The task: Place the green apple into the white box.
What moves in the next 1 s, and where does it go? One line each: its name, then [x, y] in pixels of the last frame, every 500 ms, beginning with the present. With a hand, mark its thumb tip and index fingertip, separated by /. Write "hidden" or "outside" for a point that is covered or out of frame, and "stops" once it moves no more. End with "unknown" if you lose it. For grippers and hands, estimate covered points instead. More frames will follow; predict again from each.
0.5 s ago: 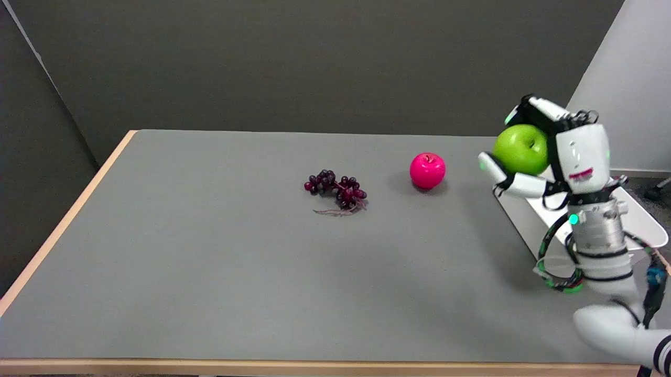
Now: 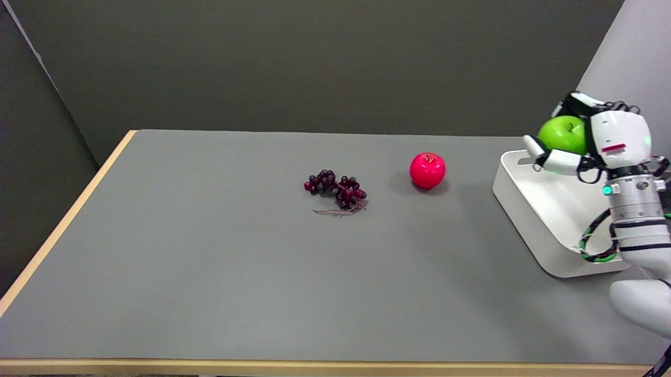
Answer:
green apple: [562, 138] [580, 165] [566, 196]
five-fingered robot hand: [527, 140]/[555, 114] [547, 164]/[575, 146] [559, 170]/[582, 126]

